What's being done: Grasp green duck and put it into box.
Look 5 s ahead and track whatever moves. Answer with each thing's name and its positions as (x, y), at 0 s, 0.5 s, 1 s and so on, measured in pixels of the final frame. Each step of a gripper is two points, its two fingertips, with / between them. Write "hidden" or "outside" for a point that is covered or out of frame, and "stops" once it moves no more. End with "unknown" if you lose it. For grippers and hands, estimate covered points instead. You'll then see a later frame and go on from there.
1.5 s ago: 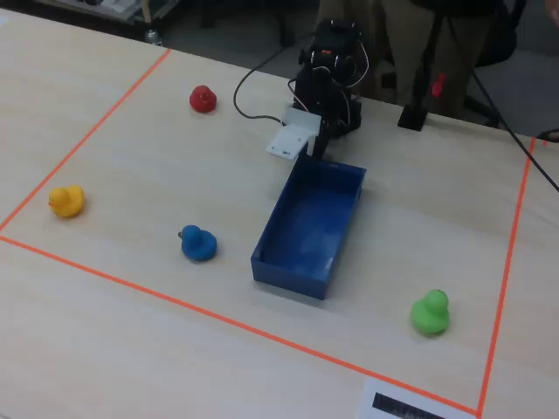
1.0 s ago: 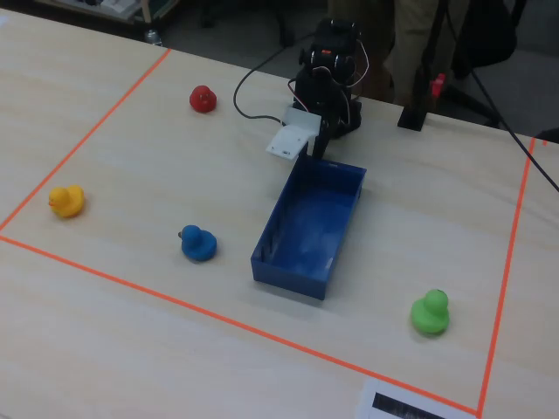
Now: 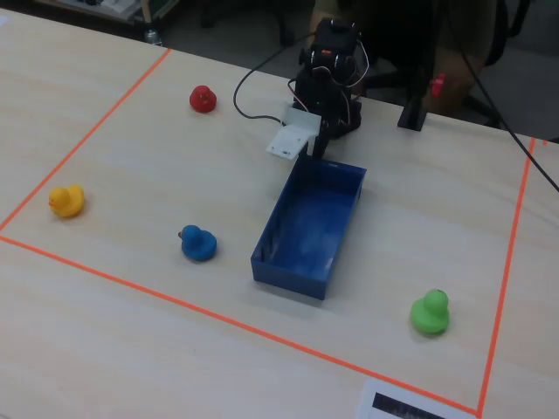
gripper: (306, 168)/(306, 168) (305, 167)/(305, 167) (306, 167)/(306, 167) (316, 135)/(316, 135) (344, 147)/(344, 147) (379, 187)/(379, 187) (416, 202)/(423, 201) (362, 235)/(369, 234) (401, 212)/(410, 211) (378, 223)/(389, 222) (400, 226)/(418, 223)

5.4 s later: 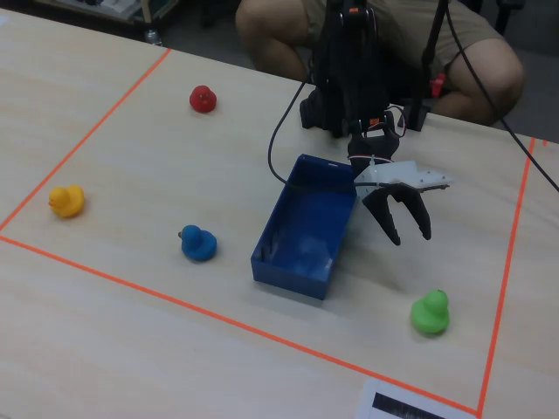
green rubber duck: (431, 313) (431, 313) (431, 313) (431, 313) (431, 313) (427, 314) (422, 314) (383, 274) (343, 234) (312, 206) (311, 221)
gripper: (400, 249)/(423, 245) (408, 255)/(440, 250) (438, 274)/(471, 265) (437, 293)/(471, 286) (430, 305)/(463, 298) (427, 312)/(454, 307) (426, 312)/(432, 310) (386, 262)/(393, 262) (314, 205)/(320, 205) (308, 201)/(322, 202) (303, 173)/(306, 173)

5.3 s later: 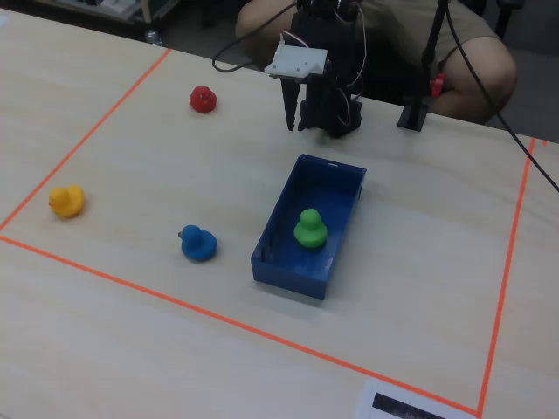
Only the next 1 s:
gripper: (293, 133)/(293, 133) (302, 137)/(302, 137) (304, 149)/(304, 149)

